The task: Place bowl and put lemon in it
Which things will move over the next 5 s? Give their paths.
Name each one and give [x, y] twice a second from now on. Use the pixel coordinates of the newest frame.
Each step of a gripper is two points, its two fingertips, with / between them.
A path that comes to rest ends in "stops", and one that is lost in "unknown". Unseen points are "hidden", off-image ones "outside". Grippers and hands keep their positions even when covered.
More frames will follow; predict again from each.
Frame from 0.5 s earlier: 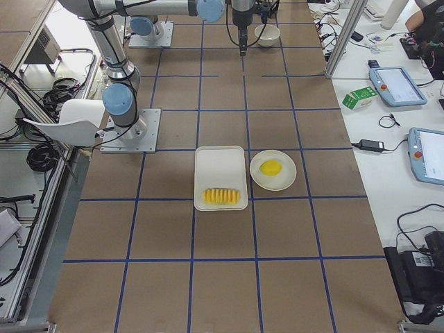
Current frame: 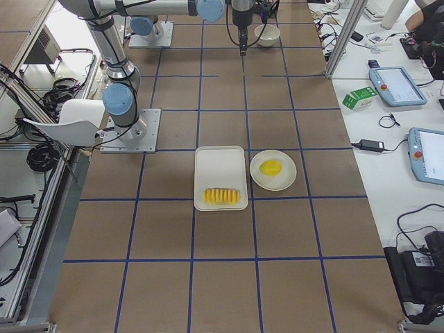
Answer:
white bowl: [267, 35] hidden hidden hidden hidden [264, 39] [256, 53] [249, 66] [248, 69] stops
yellow lemon: [271, 168] [271, 168] [271, 168] [271, 168] [271, 168] [271, 166] [271, 162] [271, 158] [262, 117] [256, 87] [250, 59]
left gripper: [243, 56]/[243, 52] [249, 81]/[250, 77] [255, 107]/[258, 102] [262, 133]/[265, 127] [269, 159]/[271, 152] [274, 173]/[275, 166] [274, 170]/[274, 161] [275, 166]/[273, 157] [263, 126]/[265, 117] [256, 95]/[257, 86] [250, 66]/[250, 58]
right gripper: [265, 24]/[265, 20] [265, 27]/[266, 22] [266, 29]/[266, 24] [266, 30]/[266, 25] [265, 30]/[266, 26] [262, 35]/[263, 31] [254, 48]/[255, 45] [247, 61]/[247, 58] [246, 63]/[246, 58] outside outside

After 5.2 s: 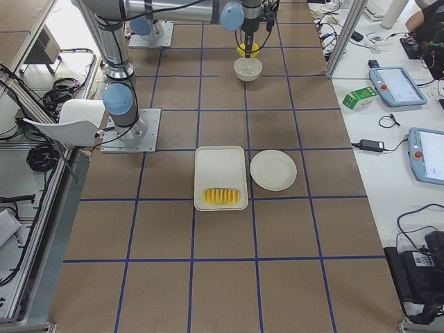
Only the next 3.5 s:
yellow lemon: [248, 50] [247, 58] [247, 65] [248, 67] stops
left gripper: [248, 58]/[248, 49] [247, 65]/[247, 57] [246, 70]/[247, 63] [245, 64]/[245, 57] [244, 58]/[244, 52] [241, 53]/[241, 47] [236, 48]/[236, 43] [234, 46]/[234, 41]

